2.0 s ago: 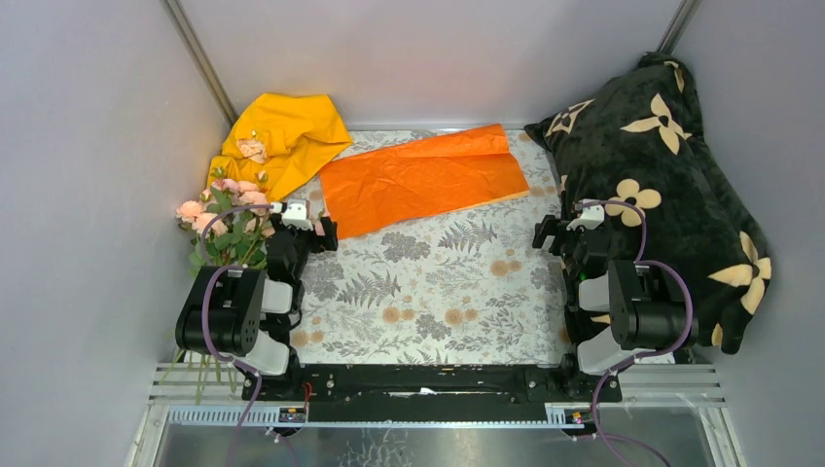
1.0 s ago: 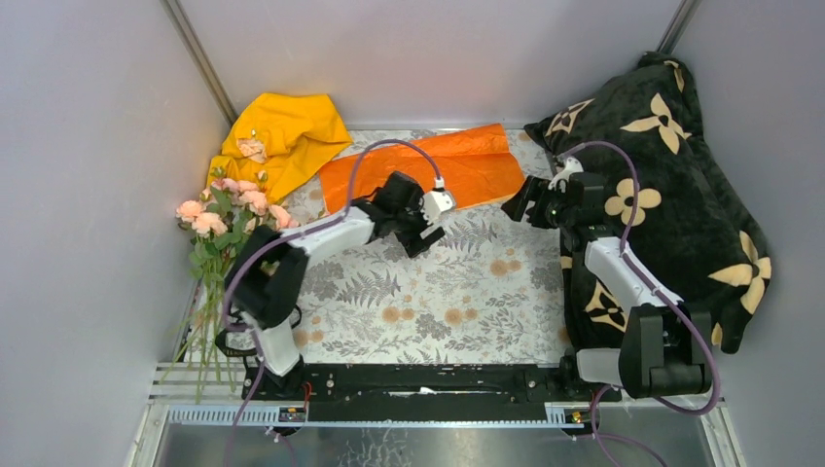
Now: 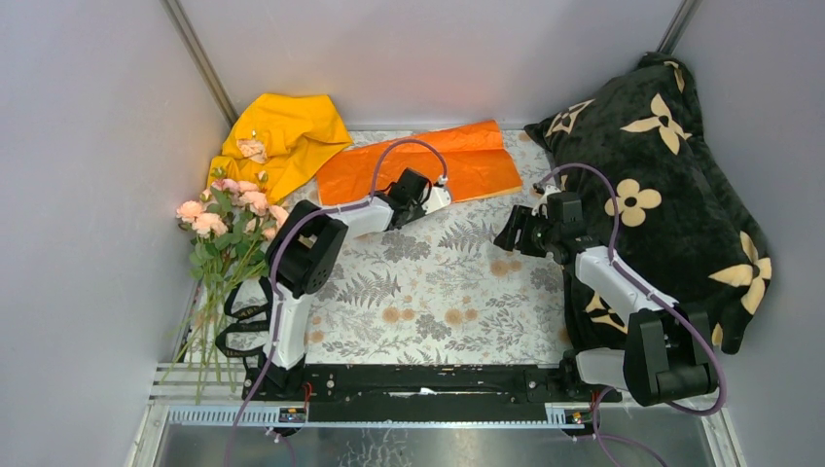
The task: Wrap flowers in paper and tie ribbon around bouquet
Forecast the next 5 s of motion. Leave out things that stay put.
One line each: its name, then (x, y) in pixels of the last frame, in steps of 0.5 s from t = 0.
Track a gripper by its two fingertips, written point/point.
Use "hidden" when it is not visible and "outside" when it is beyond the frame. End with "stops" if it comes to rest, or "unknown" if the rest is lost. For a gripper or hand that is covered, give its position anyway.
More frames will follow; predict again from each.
orange wrapping paper: (419, 173) (423, 175) (436, 198) (446, 202) (447, 206) (448, 207) (449, 207) (449, 208) stops
robot's left gripper: (396, 210)/(396, 210) (398, 207)/(398, 207) (414, 221)/(414, 221) (434, 223)/(434, 223) (437, 229)/(437, 229) stops
robot's right gripper: (495, 241)/(514, 245) (493, 241)/(512, 245) (484, 224)/(499, 234) (419, 251)/(436, 255) (412, 256)/(426, 260) (402, 254)/(417, 258) (404, 259)/(416, 263) (400, 257)/(411, 261) (404, 258)/(417, 260) (408, 259)/(419, 260) (403, 255)/(414, 256)

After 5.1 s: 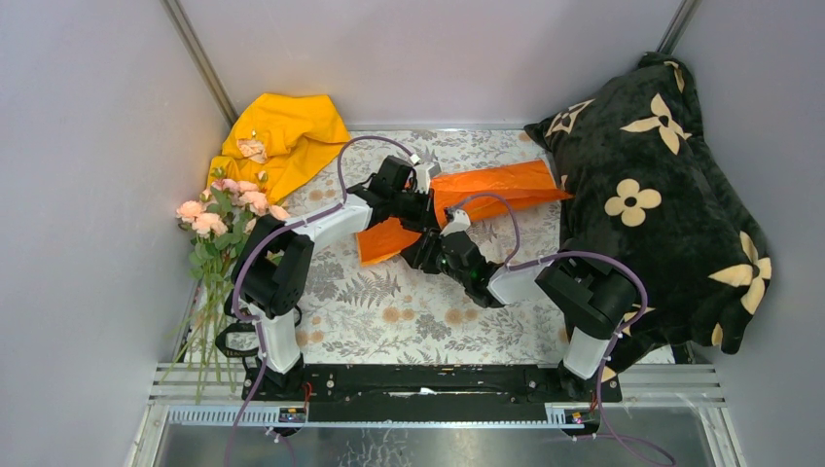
orange wrapping paper: (458, 206) (465, 207) (464, 206) (460, 206) (456, 205) (455, 207) (453, 210) (453, 214) (456, 220) (448, 210) (414, 172)
robot's left gripper: (439, 230)/(439, 230) (441, 231)/(441, 231) (434, 221)/(434, 221) (425, 209)/(425, 209) (430, 212)/(430, 212) (428, 217)/(428, 217) (428, 217)/(428, 217) (421, 214)/(438, 235) (431, 210)/(440, 223) (435, 194)/(435, 194) (360, 180)/(360, 180)
robot's right gripper: (402, 251)/(414, 252) (414, 245)/(425, 248) (435, 252)/(451, 258) (489, 215)/(515, 227) (492, 183)/(517, 202) (501, 170)/(524, 191) (494, 180)/(515, 199) (500, 183)/(500, 183) (499, 164)/(499, 164) (480, 139)/(505, 142) (488, 158)/(518, 159)

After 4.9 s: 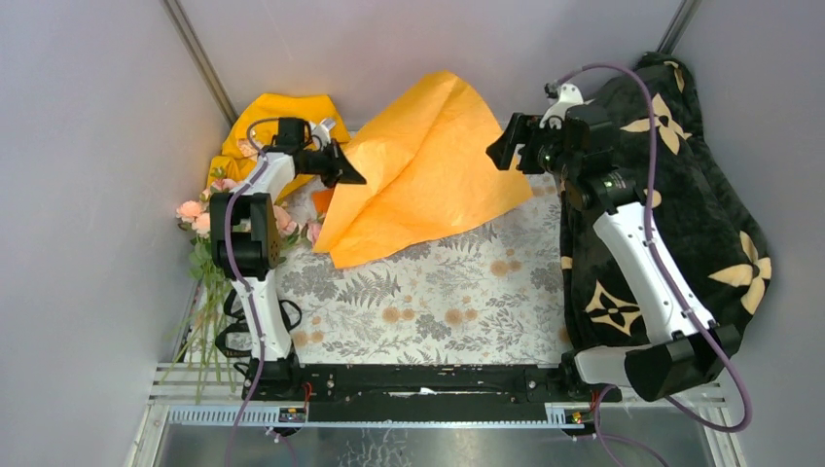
orange wrapping paper: (416, 174) (406, 165) (405, 166) (405, 168) (406, 168) (422, 183) (437, 215) (436, 235) stops
robot's left gripper: (365, 179)/(365, 179) (357, 167)/(357, 167) (356, 171)/(356, 171) (356, 173)/(356, 173) (356, 170)/(356, 170) (348, 160)/(348, 160) (368, 189)/(368, 189) (350, 169)/(374, 174) (266, 196)/(285, 202) (234, 258)/(243, 260) (244, 259)/(249, 260)
robot's right gripper: (489, 149)/(519, 149) (483, 203)/(509, 214) (428, 218)/(445, 233) (410, 207)/(422, 223) (436, 220)/(436, 220) (490, 241)/(490, 241) (504, 276)/(505, 277) (518, 270)/(540, 276) (511, 265)/(530, 268) (503, 266)/(521, 268) (503, 268)/(521, 270)

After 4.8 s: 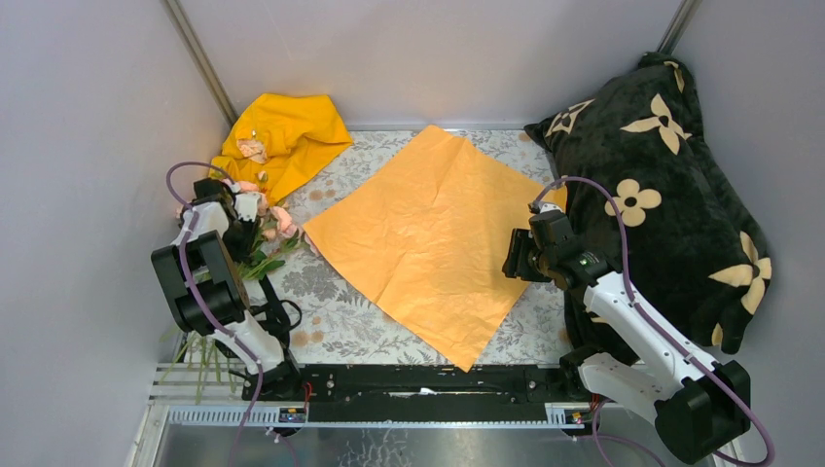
peach flower stem: (241, 270) (235, 254) (251, 175) (320, 154) (339, 167) (439, 190) (440, 213) stops
pink flower stem: (255, 279) (255, 279) (255, 279) (255, 279) (255, 279) (255, 279) (255, 279) (255, 279) (258, 194) (284, 143) (346, 156)
robot's left gripper: (240, 258)/(249, 260) (241, 245)/(241, 245) (243, 185)/(243, 185) (320, 139)/(320, 139) (327, 155)/(337, 153) (228, 227)/(264, 226) (240, 261)/(262, 278) (258, 269)/(266, 279) (245, 221)/(245, 221) (312, 161)/(312, 161) (342, 172)/(347, 172)
robot's right gripper: (503, 268)/(521, 270) (503, 268)/(521, 270) (493, 268)/(511, 269) (347, 241)/(373, 222) (352, 230)/(352, 230) (447, 226)/(447, 226) (445, 235)/(458, 233) (447, 227)/(461, 226) (449, 227)/(464, 225) (353, 247)/(381, 224) (342, 225)/(342, 225)

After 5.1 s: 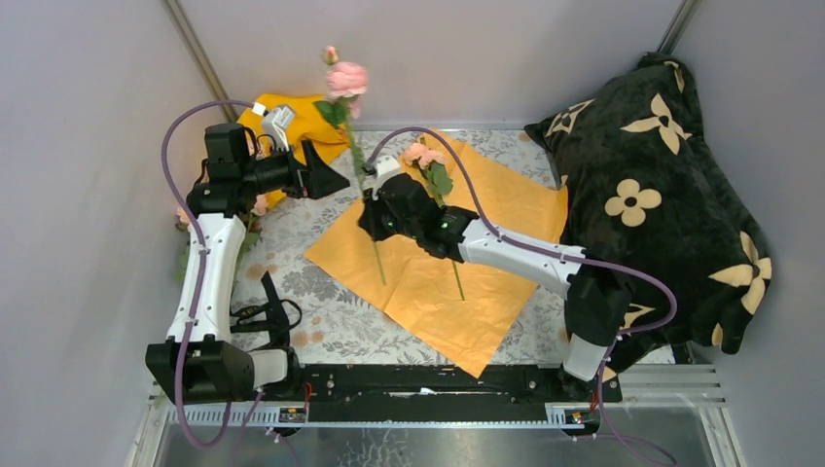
pink flower stem: (357, 155) (444, 202) (436, 224) stops
peach flower stem: (192, 284) (192, 284) (192, 284) (192, 284) (191, 281) (193, 216) (282, 151) (328, 167) (422, 199) (455, 215) (456, 218)
robot's left gripper: (326, 177)/(348, 180) (203, 242)/(241, 248) (167, 282)/(187, 285) (184, 299)/(193, 300) (189, 305)/(189, 305) (178, 220)/(178, 220) (316, 184)/(316, 184) (343, 194)/(344, 194) (263, 252)/(297, 258) (211, 262)/(249, 260) (186, 275)/(223, 269)
robot's right gripper: (362, 220)/(362, 220) (457, 243)/(460, 242) (453, 248)/(471, 243) (453, 245)/(471, 240) (452, 246)/(470, 241) (451, 240)/(469, 235) (345, 253)/(369, 231) (337, 231)/(337, 231) (449, 238)/(449, 238) (459, 246)/(469, 242) (456, 241)/(470, 237)

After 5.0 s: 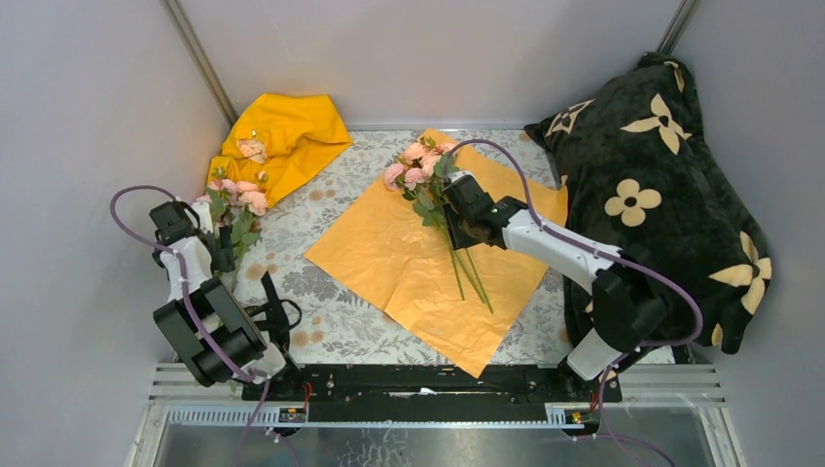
pink flower stem: (210, 264) (210, 264) (209, 259) (275, 180) (288, 161) (322, 171) (417, 203) (419, 232) stops
white flower stem: (213, 290) (213, 290) (213, 290) (209, 287) (209, 286) (209, 286) (209, 286) (209, 286) (210, 269) (225, 193) (265, 131)
robot's left gripper: (186, 273)/(224, 268) (194, 281)/(209, 278) (201, 283)/(201, 283) (273, 216)/(273, 216) (302, 211)/(302, 211) (278, 206)/(300, 207) (205, 282)/(237, 279) (219, 295)/(227, 294) (220, 285)/(220, 285) (246, 223)/(246, 223) (279, 165)/(279, 165)
robot's right gripper: (456, 241)/(469, 236) (458, 246)/(471, 242) (460, 250)/(473, 246) (405, 253)/(420, 244) (282, 257)/(301, 240) (335, 250)/(335, 250) (449, 252)/(449, 252) (443, 255)/(457, 247) (442, 253)/(457, 245) (404, 258)/(427, 243) (313, 261)/(335, 232)

